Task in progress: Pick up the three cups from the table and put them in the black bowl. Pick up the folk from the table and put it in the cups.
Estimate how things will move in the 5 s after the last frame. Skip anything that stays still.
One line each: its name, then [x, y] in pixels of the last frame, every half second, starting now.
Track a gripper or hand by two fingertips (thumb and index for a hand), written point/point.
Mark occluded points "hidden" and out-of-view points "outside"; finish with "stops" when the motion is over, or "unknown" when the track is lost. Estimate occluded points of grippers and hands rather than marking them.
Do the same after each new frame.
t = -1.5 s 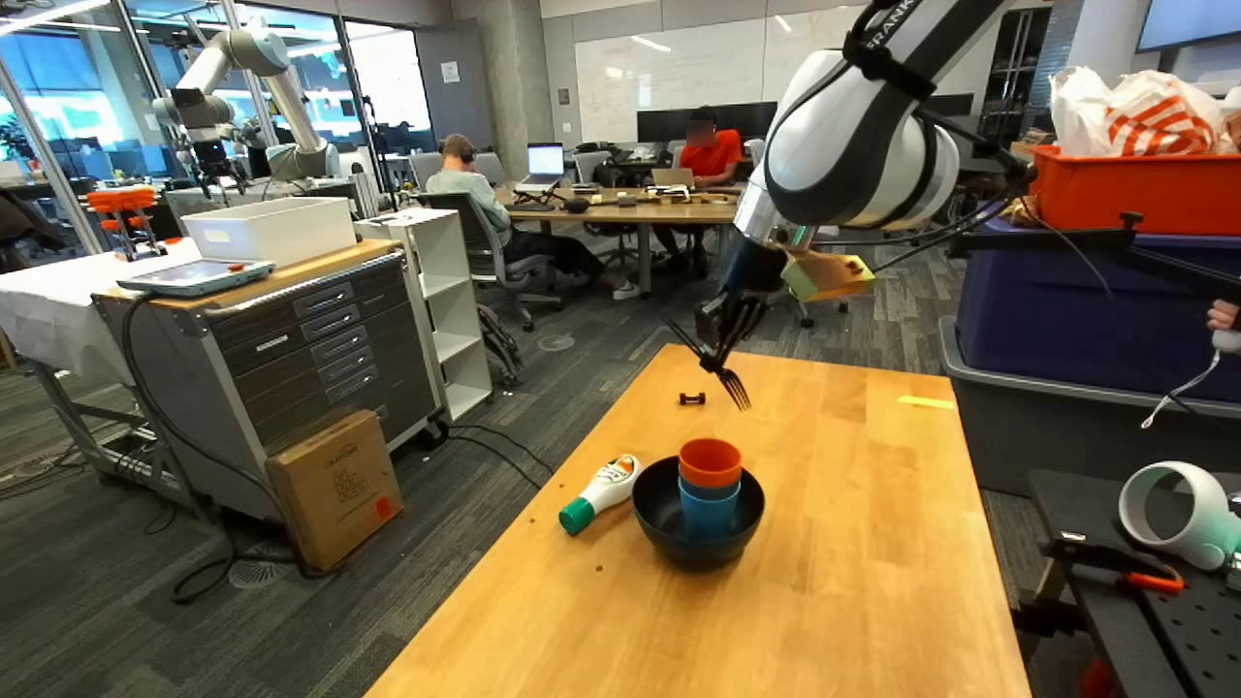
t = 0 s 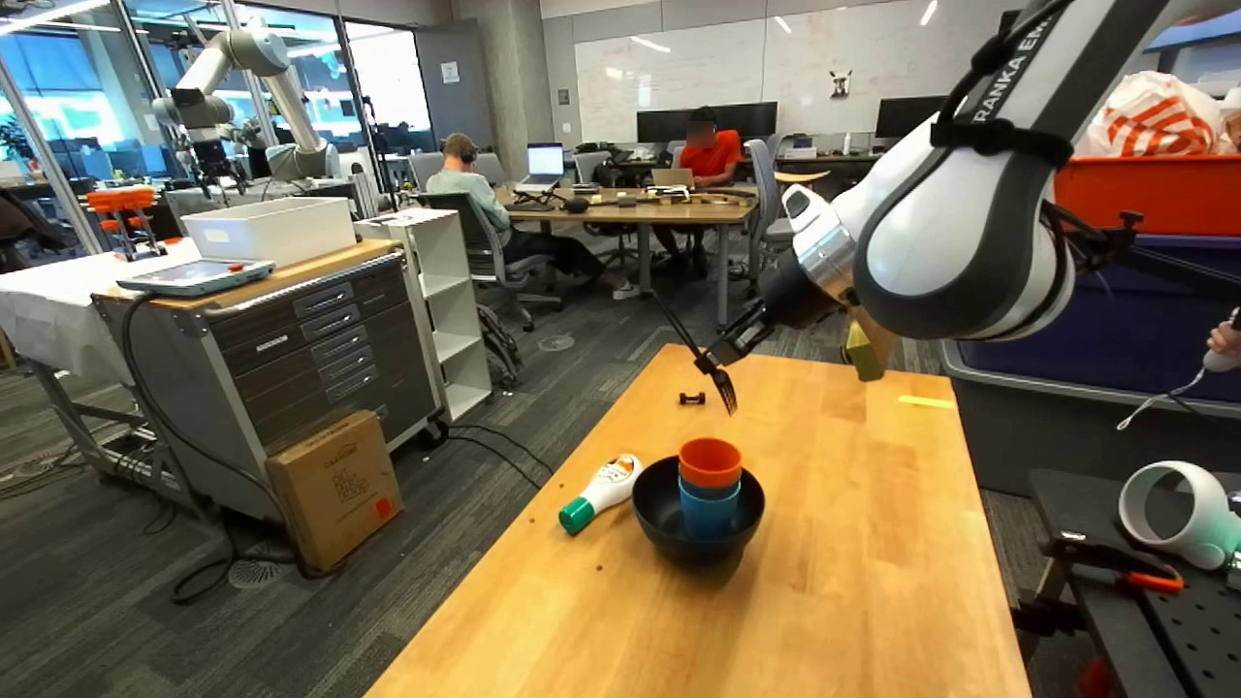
black plastic fork: [702, 359] [715, 370] [710, 383] [701, 384] [696, 378] [692, 392] [690, 403] [692, 437] [697, 445] stops
human hand: [1225, 326]/[1210, 341] [1214, 320]/[1193, 343] [1212, 312]/[1190, 332] [1206, 316]/[1183, 337] [1192, 328]/[1167, 357] [1189, 329]/[1162, 356] [1198, 345]/[1173, 374] [1197, 342]/[1171, 373] [1215, 318]/[1194, 340] [1227, 250]/[1202, 268] outside
gripper: [701, 363]/[697, 367] [723, 382]/[719, 386] [714, 395]/[710, 398] [696, 393]/[692, 396] [696, 386]/[692, 389] [694, 403]/[690, 406] [693, 415]/[689, 418] [708, 427]/[698, 435] [720, 418]/[694, 442] [714, 430]/[690, 457] [772, 509]/[763, 551]

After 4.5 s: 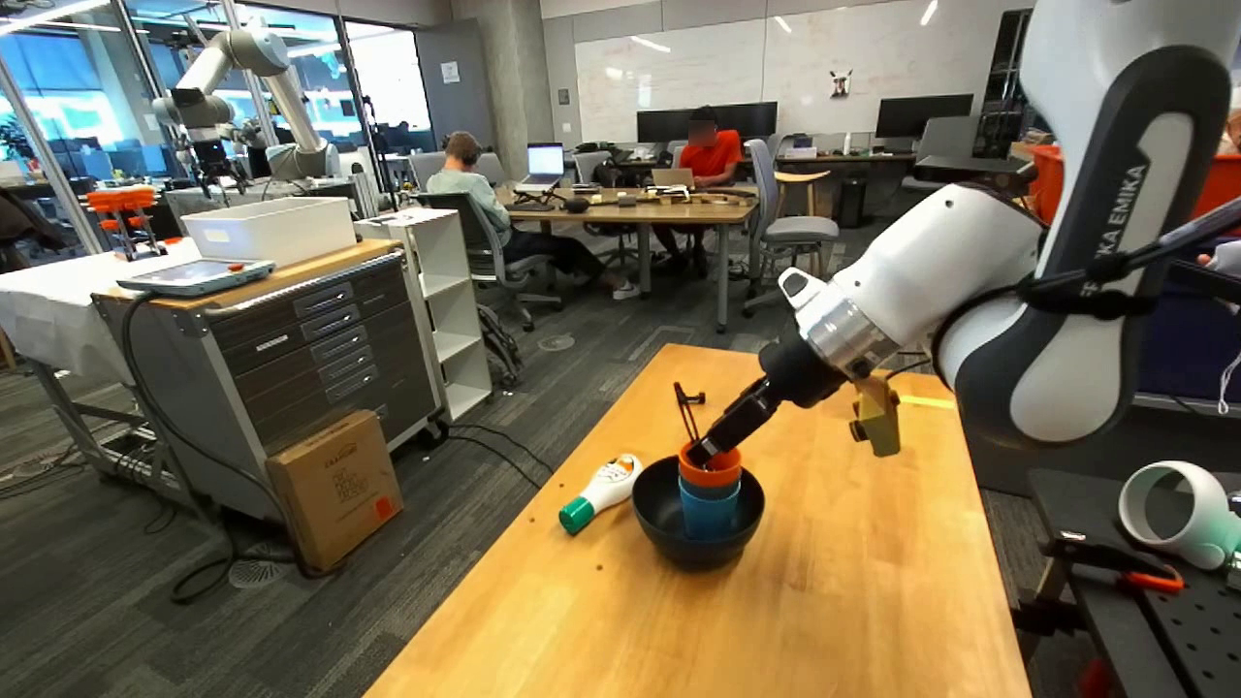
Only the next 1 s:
gripper: [715, 434]/[692, 461] [778, 514]/[769, 556] [809, 481]/[791, 514]

